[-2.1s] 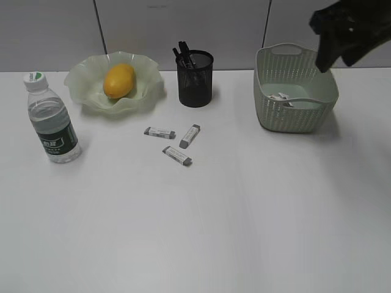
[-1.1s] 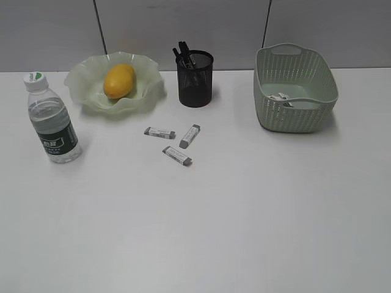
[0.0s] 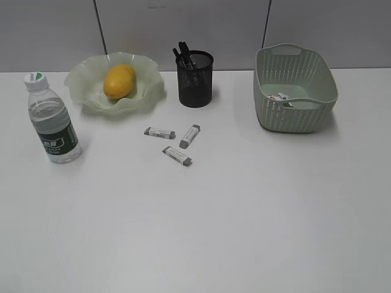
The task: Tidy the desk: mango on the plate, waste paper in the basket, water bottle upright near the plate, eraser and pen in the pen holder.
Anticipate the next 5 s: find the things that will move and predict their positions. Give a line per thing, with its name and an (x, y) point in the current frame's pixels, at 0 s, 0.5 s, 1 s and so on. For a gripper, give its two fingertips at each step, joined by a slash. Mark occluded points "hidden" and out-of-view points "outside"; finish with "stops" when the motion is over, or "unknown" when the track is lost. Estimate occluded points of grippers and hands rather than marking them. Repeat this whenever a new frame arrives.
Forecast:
grey and white eraser: (177, 156) (177, 156) (177, 156) (177, 156) (177, 156) (178, 155) (178, 154) (179, 154) (180, 150) (198, 84) (167, 20)
robot's left gripper: outside outside outside (92, 74)/(98, 99) (169, 121)/(166, 140) (182, 145)/(175, 162) (181, 149)/(175, 164) (182, 149)/(177, 163) (182, 153)/(181, 157) (200, 87)/(200, 91) (169, 16)/(172, 17)

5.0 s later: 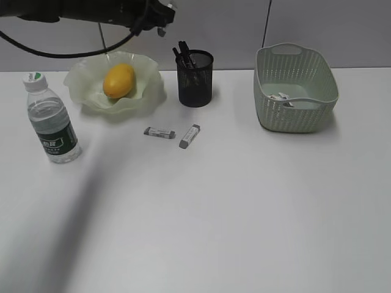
grey and white eraser: (167, 20) (175, 19) (180, 31) (185, 44) (191, 56) (201, 77) (202, 82) stops
robot's left gripper: (169, 16)/(172, 17) (176, 12)/(179, 12) (186, 27)/(188, 28) (180, 36)/(183, 37) (191, 51)/(194, 52) (195, 50)/(205, 52) (189, 9)/(202, 10) outside (46, 21)/(69, 28) outside outside
robot's right gripper: outside outside outside outside outside outside outside outside outside outside (361, 61)/(388, 53)

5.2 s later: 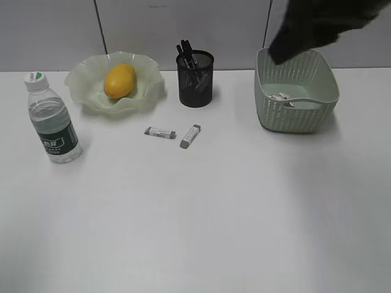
grey and white eraser: (160, 132) (160, 132) (160, 132) (160, 132) (160, 132) (160, 132) (160, 132) (159, 132) (152, 93) (169, 38) (194, 36)
robot's right gripper: (282, 52)/(306, 41) (196, 61)/(209, 47) (145, 86)/(154, 71) (142, 110)/(150, 95) (149, 128)/(156, 115) (157, 126)/(164, 113) (154, 132)/(161, 120) (156, 134)/(160, 127) (153, 113)/(157, 107) (160, 24)/(168, 21) (193, 37)/(200, 35)

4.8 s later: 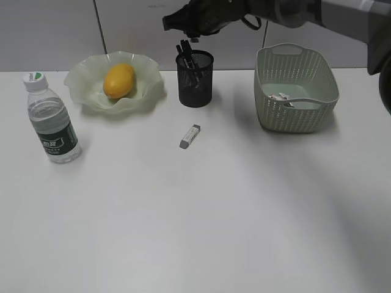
grey and white eraser: (193, 28) (194, 45) (196, 60) (197, 63) stops
robot's left gripper: outside outside outside outside outside outside outside outside/(11, 93) (127, 86)/(151, 91) (164, 101)/(191, 108) (175, 115)/(201, 120)
robot's right gripper: (185, 28)/(193, 27) (191, 47)/(199, 45) (185, 49)/(196, 46) (182, 57)/(204, 51) (194, 32)/(225, 19) outside (332, 16)/(368, 5) outside outside/(292, 29) outside outside

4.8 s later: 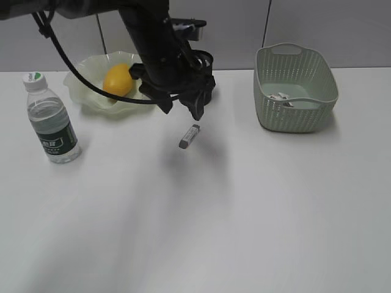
grey and white eraser: (190, 136) (190, 136) (190, 136) (190, 136) (190, 136) (190, 136) (189, 136) (188, 126) (191, 93) hidden hidden
robot's left gripper: (170, 109)/(197, 115) (180, 118)/(206, 123) (187, 111)/(211, 116) (188, 113)/(212, 118) (189, 112)/(212, 117) (193, 111)/(214, 116) (187, 122)/(203, 127) (191, 125)/(196, 127) (191, 60)/(198, 62) outside outside

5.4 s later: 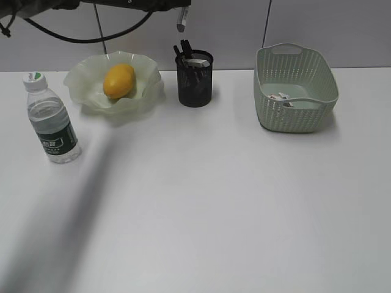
grey and white eraser: (197, 63) (197, 63) (197, 63) (197, 65) (197, 70) stops
grey and white eraser: (183, 16) (188, 30) (190, 42) (190, 62) (192, 74) stops
robot's left gripper: outside (187, 16)/(192, 15) (188, 24)/(193, 22) (178, 28)/(192, 23) (173, 7)/(189, 1) outside outside outside outside outside outside

